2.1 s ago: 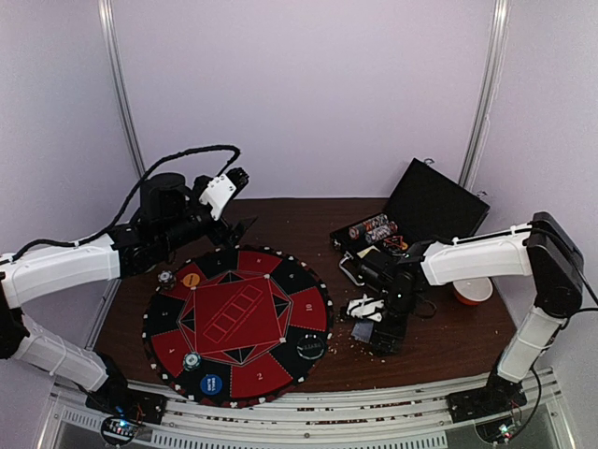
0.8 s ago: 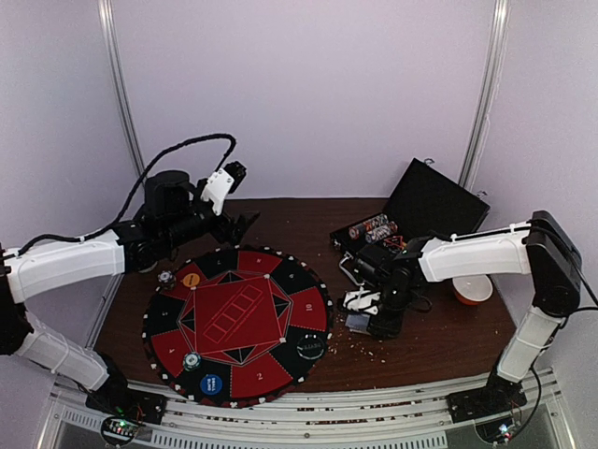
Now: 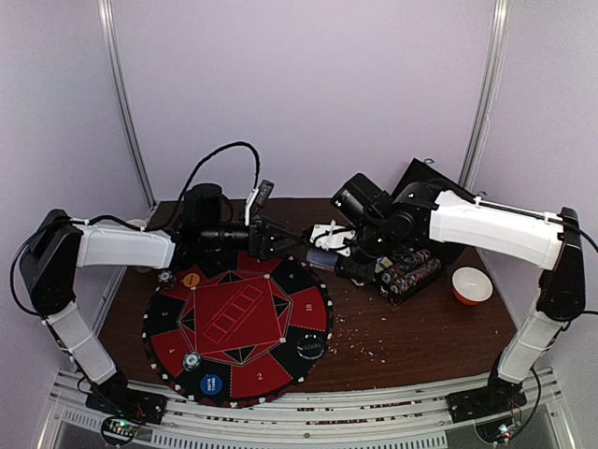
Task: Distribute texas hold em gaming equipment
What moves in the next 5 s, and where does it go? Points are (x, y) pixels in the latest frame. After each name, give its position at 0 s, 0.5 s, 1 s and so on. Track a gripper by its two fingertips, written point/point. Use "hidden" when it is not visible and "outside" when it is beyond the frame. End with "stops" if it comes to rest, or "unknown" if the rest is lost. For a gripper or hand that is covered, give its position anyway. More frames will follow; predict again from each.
deck of blue-backed cards: (324, 260) (315, 264) (314, 261) (312, 262) (311, 263) (311, 262) (312, 261) (313, 261) (313, 260) stops
blue-backed playing card: (324, 258) (315, 262) (314, 259) (312, 260) (310, 261) (310, 260) (311, 260) (309, 259) (307, 255) (307, 250) (307, 248)
left gripper: (302, 238)/(299, 245) (306, 238)/(304, 252) (311, 240)/(307, 254) (310, 240)/(307, 254) (310, 240)/(307, 254) (308, 241)/(305, 256) (307, 244)/(303, 257) (304, 244)/(300, 256) (300, 240)/(297, 249) (296, 234)/(294, 239) (296, 234)/(294, 238)
right gripper: (305, 236)/(319, 264) (295, 238)/(310, 267) (293, 237)/(309, 265) (294, 240)/(309, 265) (296, 245)/(308, 266) (298, 246)/(308, 265) (299, 245)/(310, 264) (300, 245)/(310, 264) (300, 244)/(311, 263) stops

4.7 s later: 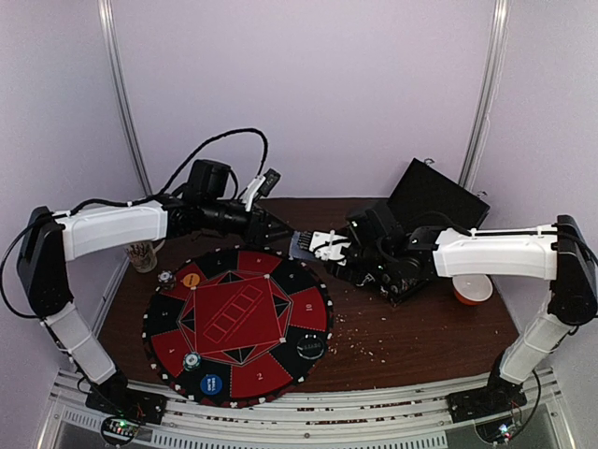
deck of blue-backed cards: (315, 256) (316, 255) (318, 254) (319, 254) (319, 253) (319, 253) (319, 253) (319, 253) (320, 252) (323, 249) (328, 245)
blue-backed playing card: (306, 247) (307, 248) (307, 249) (308, 246) (309, 245) (307, 249) (308, 250) (308, 250) (308, 248) (306, 240) (278, 219)
left gripper: (294, 231)/(292, 235) (297, 236)/(295, 240) (299, 240)/(297, 244) (299, 236)/(297, 240) (301, 233)/(299, 236) (302, 237)/(300, 240) (301, 237)/(299, 241) (302, 239)/(300, 243) (302, 240)/(300, 242) (298, 228)/(296, 231) (268, 209)/(267, 212)
right gripper: (300, 240)/(312, 259) (302, 239)/(314, 258) (304, 239)/(315, 257) (304, 239)/(316, 256) (303, 238)/(316, 256) (302, 237)/(316, 255) (302, 237)/(316, 255) (303, 237)/(316, 255) (304, 236)/(317, 254) (307, 232)/(320, 251) (314, 228)/(324, 248)

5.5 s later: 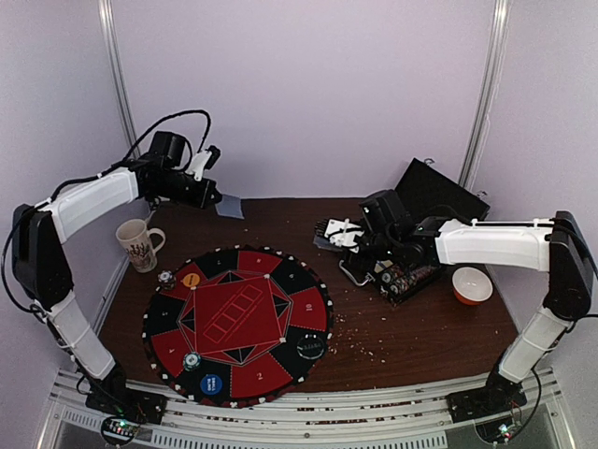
deck of blue-backed cards: (329, 244) (329, 246) (330, 250) (330, 250) (331, 251) (331, 251) (322, 255) (318, 250) stops
blue-backed playing card: (229, 206) (209, 249) (199, 268) (211, 265) stops
blue-backed playing card: (328, 242) (328, 244) (329, 248) (329, 248) (330, 249) (330, 249) (322, 253) (317, 248) (316, 247) (313, 246) (309, 242)
left gripper: (222, 196)/(221, 200) (207, 238)/(204, 241) (196, 259)/(194, 261) (207, 258)/(204, 260) (210, 256)/(200, 259) (217, 223)/(208, 226) (296, 221)/(293, 225) (306, 229)/(303, 238) (307, 233)/(305, 242) (304, 232)/(303, 236) (301, 229)/(300, 233)
right gripper: (316, 227)/(325, 247) (316, 230)/(325, 249) (317, 234)/(326, 252) (317, 234)/(326, 253) (317, 235)/(327, 253) (318, 235)/(327, 254) (309, 241)/(319, 258) (305, 235)/(315, 252) stops

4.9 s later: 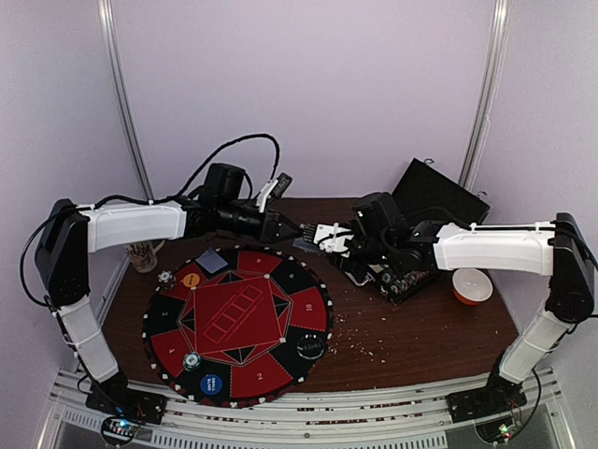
blue-backed playing card: (311, 244) (305, 236) (299, 228) (278, 216) (211, 265) (169, 320) (168, 344) (170, 349) (171, 331) (170, 339) (170, 351)
left gripper: (304, 231)/(302, 235) (296, 225)/(294, 228) (288, 218)/(286, 221) (264, 208)/(263, 212) (199, 260)/(198, 263) (160, 314)/(158, 318) (155, 343)/(153, 346) (157, 348)/(154, 351) (162, 329)/(159, 333) (159, 338)/(156, 342) (159, 350)/(154, 354)

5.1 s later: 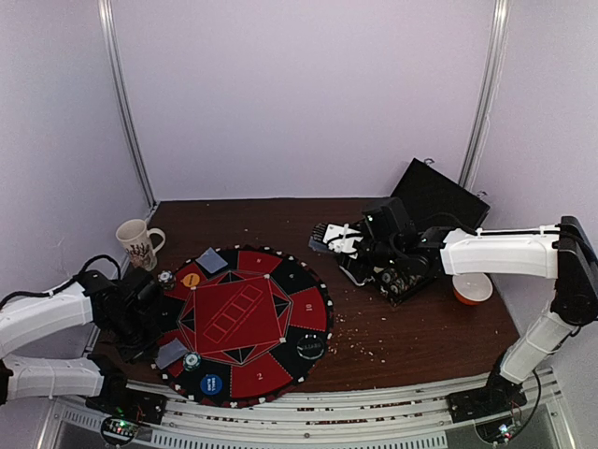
deck of blue-backed cards: (325, 246) (325, 248) (319, 246) (309, 249) (306, 250) (306, 250) (306, 250) (307, 249) (314, 242) (317, 244) (319, 246)
blue-backed playing card: (324, 244) (324, 246) (318, 244) (308, 247) (304, 247) (300, 245) (298, 247) (296, 245) (264, 221) (218, 236) (213, 248)
left gripper: (159, 351)/(154, 355) (160, 338)/(150, 353) (249, 221)/(245, 230) (285, 227)/(280, 239) (294, 232)/(290, 241) (291, 234)/(289, 239) (292, 236)/(290, 240) (289, 235)/(287, 239) (255, 208)/(253, 212) (217, 223)/(214, 227) (213, 236)/(210, 239)
right gripper: (313, 231)/(322, 249) (313, 233)/(322, 251) (307, 233)/(316, 249) (297, 234)/(307, 252) (293, 235)/(304, 253) (293, 235)/(304, 253) (293, 235)/(304, 253) (294, 234)/(304, 252) (301, 228)/(311, 245) (304, 230)/(314, 247) (306, 232)/(316, 248)

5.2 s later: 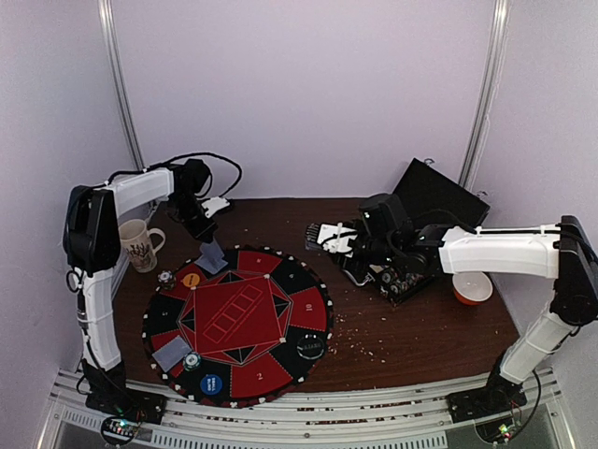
left gripper: (212, 239)/(208, 242) (206, 242)/(202, 245) (205, 251)/(201, 253) (206, 252)/(200, 254) (221, 240)/(212, 244) (275, 194)/(271, 199) (300, 215)/(298, 220) (298, 214)/(296, 218) (303, 222)/(298, 229) (303, 224)/(299, 234) (305, 230)/(302, 242)

